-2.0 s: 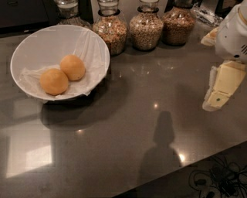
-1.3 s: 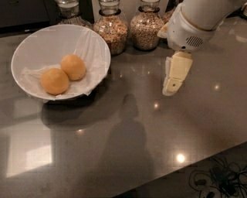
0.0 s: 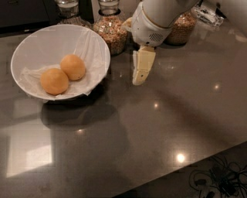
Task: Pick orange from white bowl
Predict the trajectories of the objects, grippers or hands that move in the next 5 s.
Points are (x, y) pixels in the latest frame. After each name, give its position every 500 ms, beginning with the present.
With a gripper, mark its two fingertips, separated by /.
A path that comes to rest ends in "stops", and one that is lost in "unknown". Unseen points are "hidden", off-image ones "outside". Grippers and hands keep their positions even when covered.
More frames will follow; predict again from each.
robot gripper: (137, 83)/(122, 26) (117, 74)/(100, 21) (107, 68)/(89, 19) (101, 65)/(83, 18) (94, 65)/(79, 21) (89, 66)/(74, 23) (85, 69)/(69, 27) (80, 74)/(63, 33) (76, 79)/(59, 40) (74, 81)/(58, 44) (74, 82)/(60, 48)

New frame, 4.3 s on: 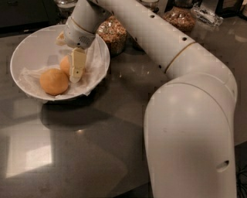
orange: (73, 68) (73, 68) (73, 68) (73, 68) (73, 68) (73, 68) (73, 68) (72, 67) (72, 67) (72, 65) (72, 59)
robot gripper: (74, 81)/(58, 43) (74, 82)/(60, 47) (77, 83)/(63, 47) (81, 84)/(66, 46) (83, 85)/(68, 48) (81, 85)/(66, 50) (78, 84)/(64, 52) (75, 81)/(66, 55) (75, 80)/(66, 56) (75, 78)/(66, 54) (75, 72)/(65, 47)

